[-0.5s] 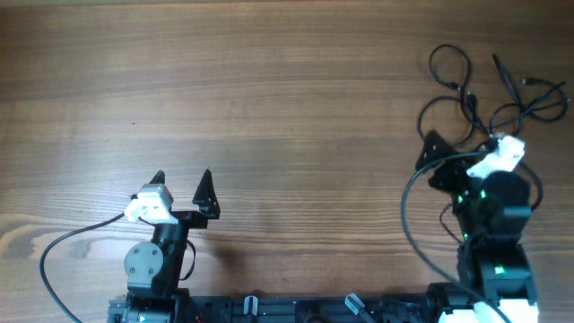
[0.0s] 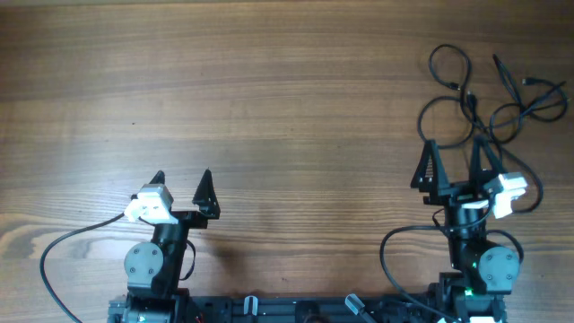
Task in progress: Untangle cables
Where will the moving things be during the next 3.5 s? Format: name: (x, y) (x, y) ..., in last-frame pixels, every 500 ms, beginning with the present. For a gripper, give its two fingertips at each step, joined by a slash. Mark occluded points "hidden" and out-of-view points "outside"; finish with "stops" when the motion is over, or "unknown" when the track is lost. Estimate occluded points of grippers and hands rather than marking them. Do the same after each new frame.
robot's right gripper: (430, 141)/(476, 136) (415, 164)/(458, 164) (402, 169)/(450, 162) stops

